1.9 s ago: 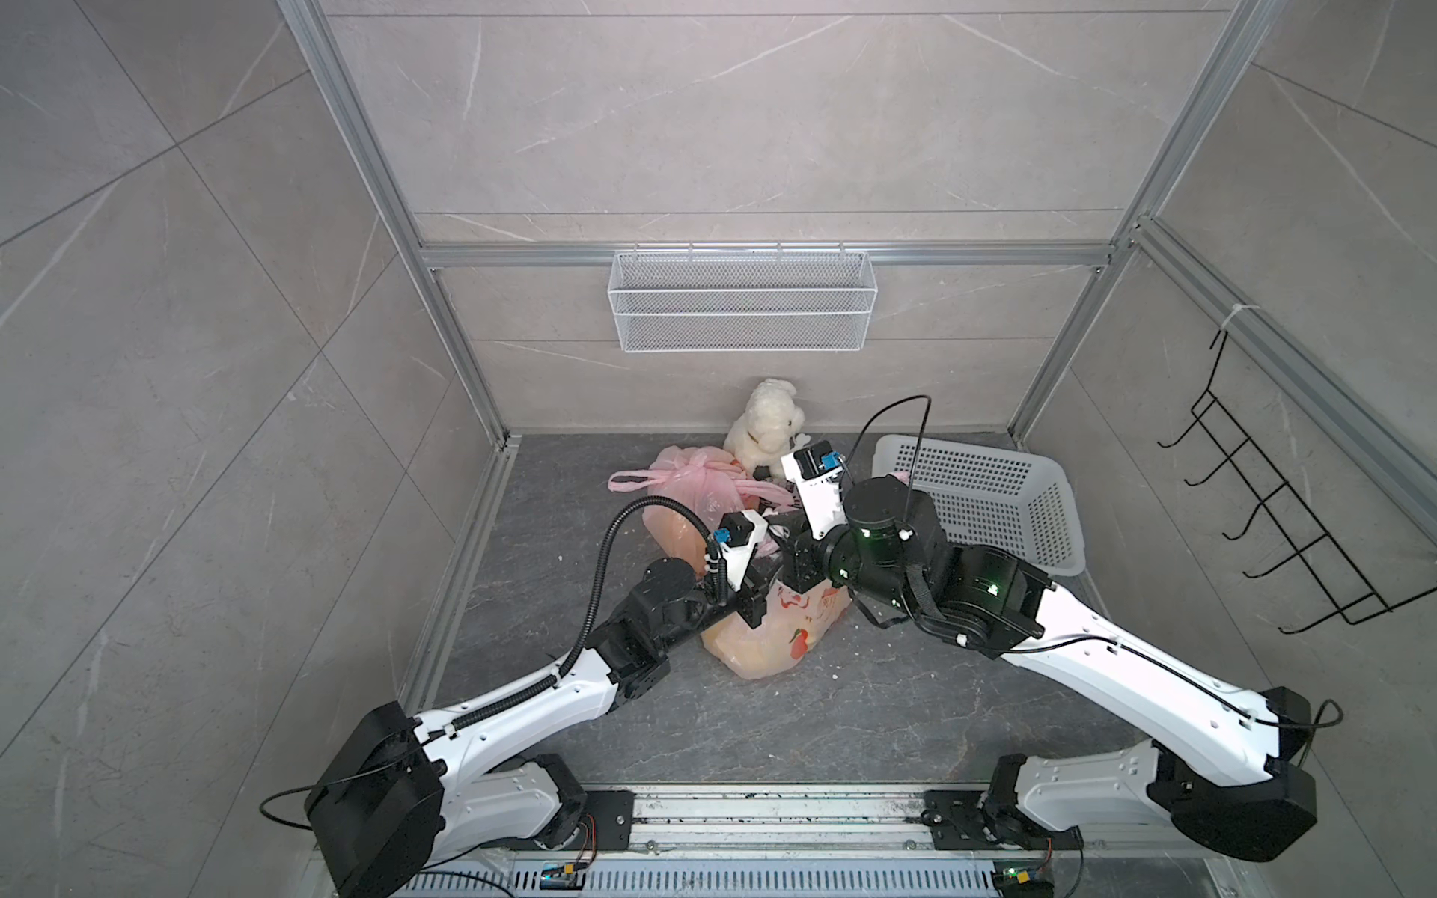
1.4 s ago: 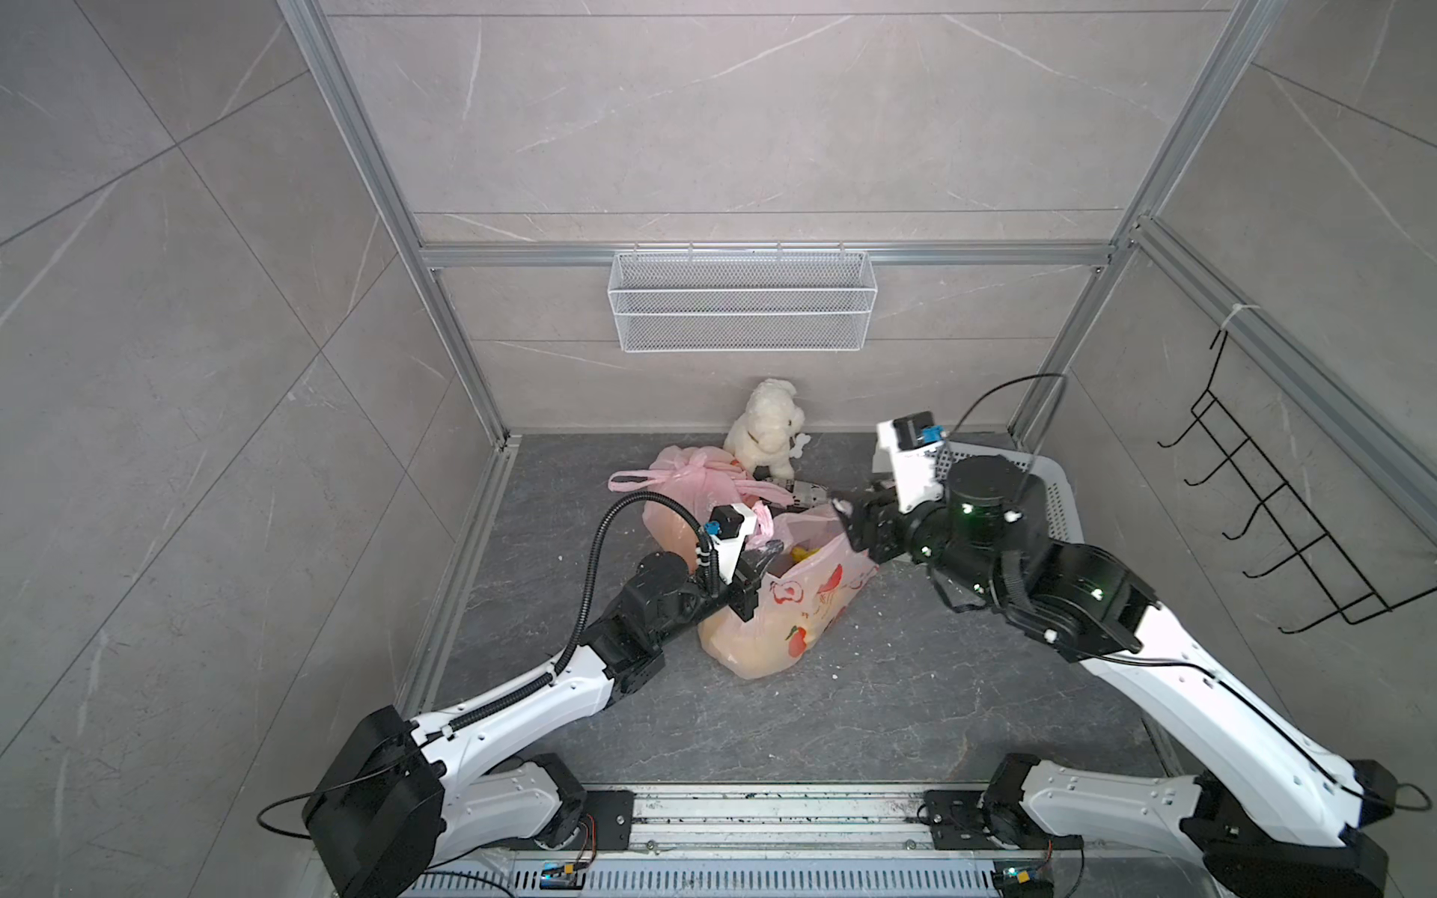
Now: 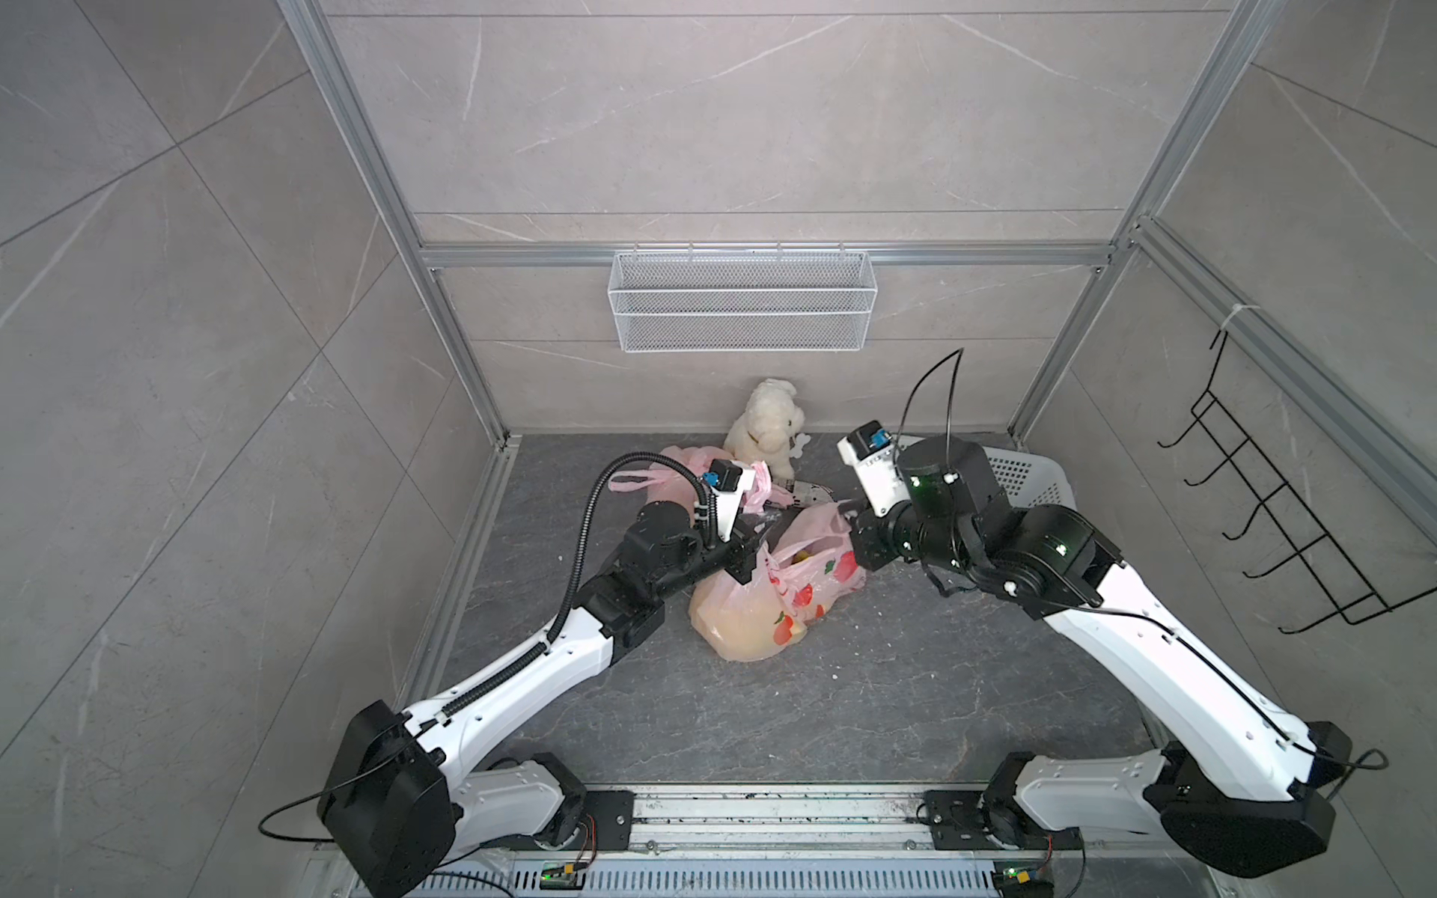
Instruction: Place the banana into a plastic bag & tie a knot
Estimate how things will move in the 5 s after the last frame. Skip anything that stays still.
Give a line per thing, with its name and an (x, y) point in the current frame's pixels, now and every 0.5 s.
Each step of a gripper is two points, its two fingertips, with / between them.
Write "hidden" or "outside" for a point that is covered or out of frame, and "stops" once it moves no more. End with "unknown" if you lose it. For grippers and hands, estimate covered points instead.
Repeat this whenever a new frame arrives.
pink fruit-print plastic bag: (772, 588) (784, 606) (780, 618) stops
robot's left gripper: (780, 518)/(781, 518) (805, 546)/(809, 549) (792, 579)/(802, 595) (794, 580)/(806, 599) (812, 585)/(821, 601) (812, 590)/(817, 599) (792, 571)/(809, 596) (812, 583)/(815, 588) (810, 587)/(810, 588) stops
robot's right gripper: (843, 509)/(844, 509) (812, 540)/(812, 540) (796, 552)/(796, 552) (786, 569)/(786, 568) (776, 562)/(776, 561) (772, 561)/(772, 560) (772, 568)/(772, 567) (776, 562)/(777, 561) (774, 570)/(793, 547) (824, 530)/(853, 510) (796, 538)/(817, 523)

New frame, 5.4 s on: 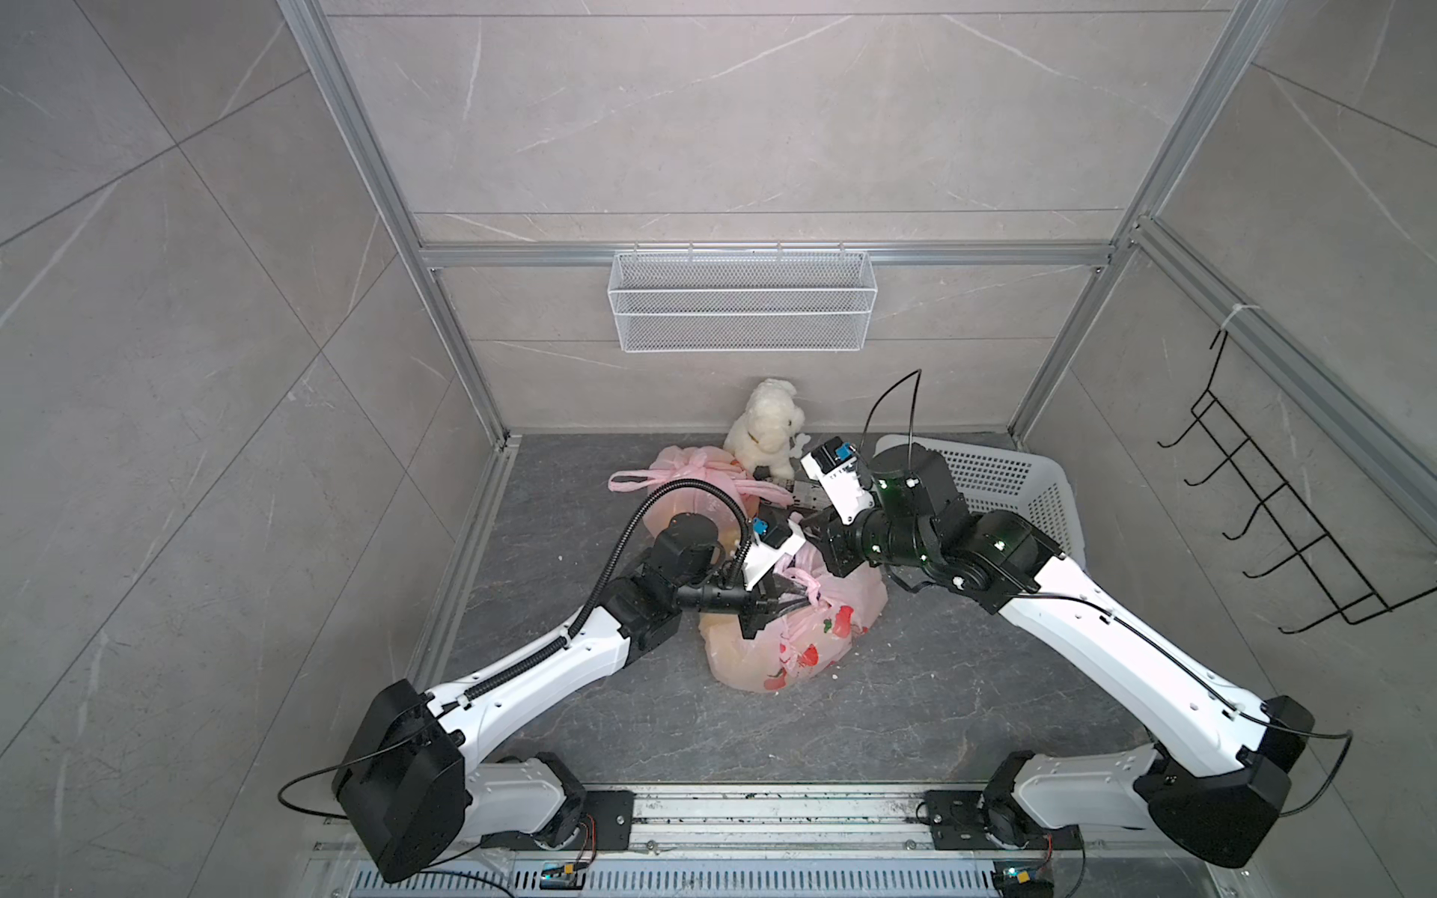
robot's left gripper: (818, 599)/(818, 599) (805, 578)/(806, 578) (796, 576)/(796, 576) (787, 581)/(788, 583) (756, 585)/(775, 608) (768, 602)/(791, 636) (777, 580)/(795, 603) (791, 587)/(795, 593) (787, 600)/(788, 602) (780, 615)/(781, 616) (772, 623)/(773, 624)
robot's right gripper: (798, 528)/(803, 524) (841, 549)/(841, 548) (819, 596)/(819, 595) (807, 602)/(807, 602) (805, 603)/(805, 603) (803, 601)/(804, 601) (802, 605)/(803, 605) (796, 613)/(797, 613) (810, 594)/(837, 567) (788, 634)/(801, 594) (769, 633)/(774, 596)

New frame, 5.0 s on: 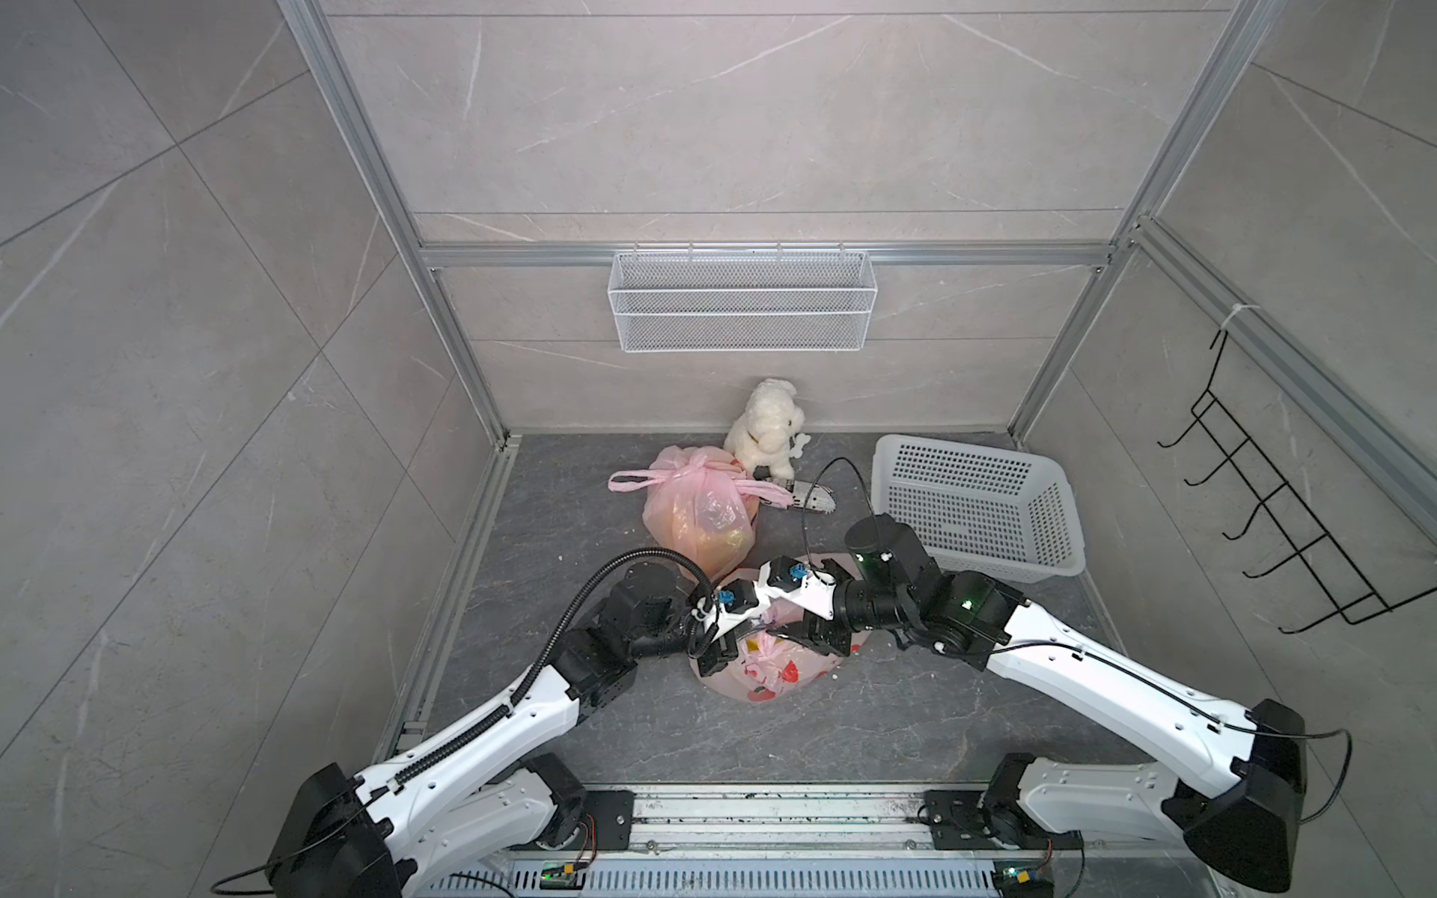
robot's left gripper: (772, 623)/(773, 624) (767, 629)/(767, 631) (775, 630)/(775, 631) (775, 616)/(777, 624) (763, 594)/(772, 618) (773, 600)/(773, 600) (770, 602)/(770, 603) (780, 602)/(782, 607) (788, 586)/(802, 609) (731, 569)/(761, 601) (734, 554)/(762, 570)
robot's right gripper: (769, 633)/(774, 596) (771, 646)/(776, 605) (770, 646)/(773, 610) (769, 622)/(769, 621) (779, 609)/(779, 609) (784, 595)/(785, 595) (778, 580)/(778, 580) (770, 574)/(771, 574) (784, 562)/(784, 561) stops

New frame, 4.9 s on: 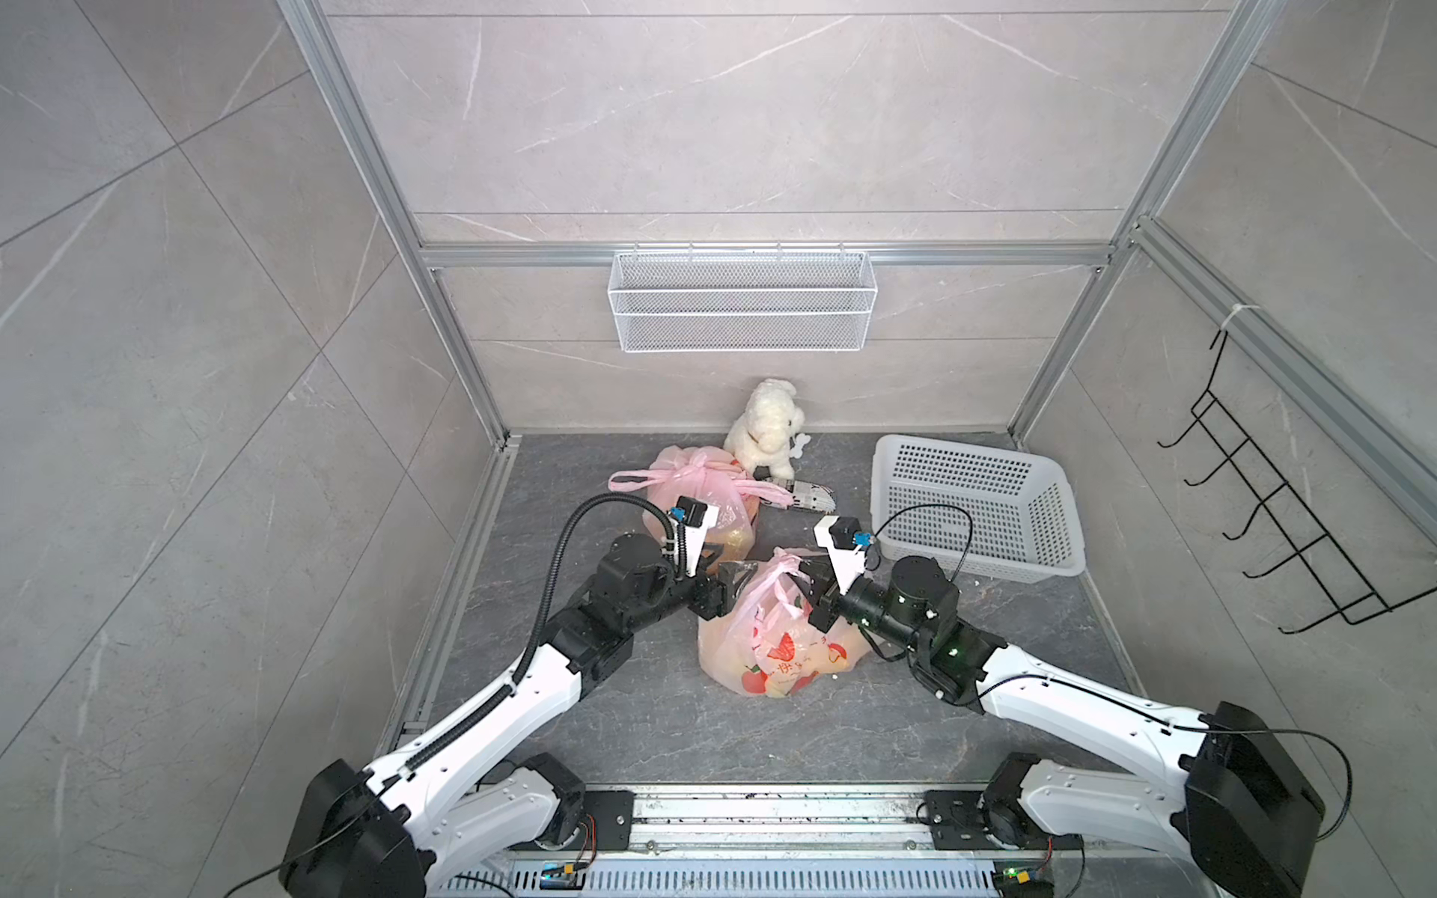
robot's left gripper: (725, 550)/(756, 567) (776, 571)/(799, 589) (765, 568)/(785, 582) (761, 565)/(781, 580) (772, 573)/(773, 574) (761, 564)/(761, 564) (760, 550)/(760, 550) (761, 552)/(762, 552) (761, 553)/(761, 553) (735, 546)/(735, 547) (689, 578)/(689, 578)
robot's right gripper: (780, 561)/(781, 561) (782, 558)/(782, 557) (776, 563)/(776, 562) (772, 569)/(772, 569) (773, 570)/(774, 570) (793, 581)/(814, 555) (783, 626)/(810, 579) (763, 608)/(789, 573) (773, 585)/(774, 585) (817, 581)/(817, 581) (844, 602)/(844, 601)

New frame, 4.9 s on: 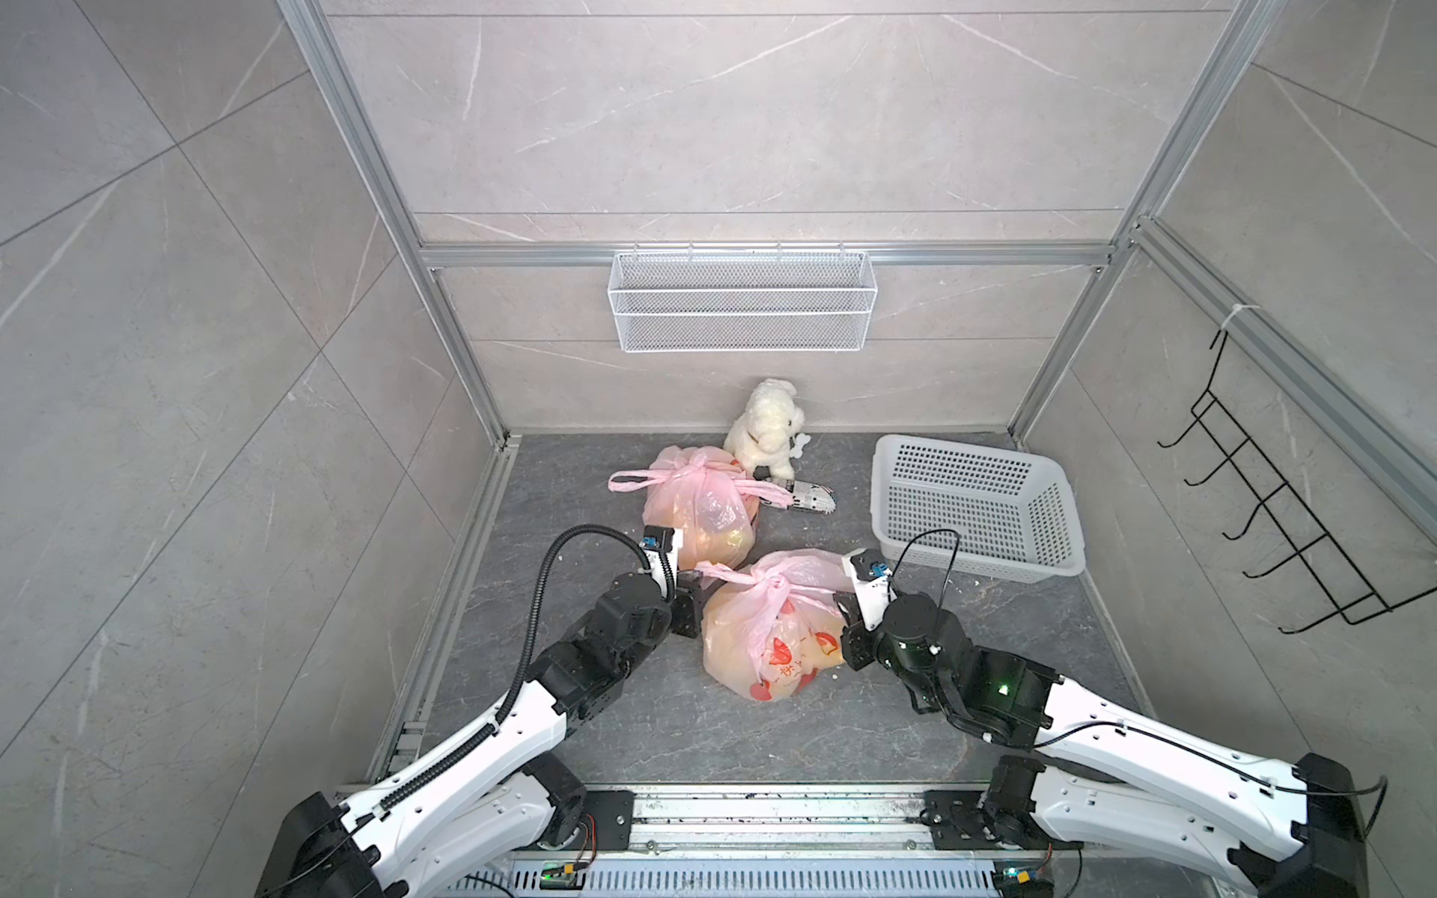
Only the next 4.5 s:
pink fruit-print plastic bag: (775, 624) (782, 624) (765, 607) (731, 585) (723, 591) (718, 593) stops
robot's left gripper: (696, 571)/(697, 571) (673, 592)/(674, 592) (663, 576)/(663, 576) (636, 546)/(637, 546) (583, 558)/(618, 541) (538, 576)/(593, 552) (589, 601)/(639, 591) (538, 597)/(596, 584) (550, 578)/(603, 574) (547, 571)/(600, 566)
robot's right gripper: (837, 596)/(838, 595) (860, 609)/(861, 609) (860, 596)/(860, 596) (828, 590)/(829, 590) (855, 582)/(902, 574) (869, 557)/(930, 547) (872, 569)/(931, 560) (899, 583)/(957, 579) (900, 558)/(953, 556) (901, 552)/(954, 550)

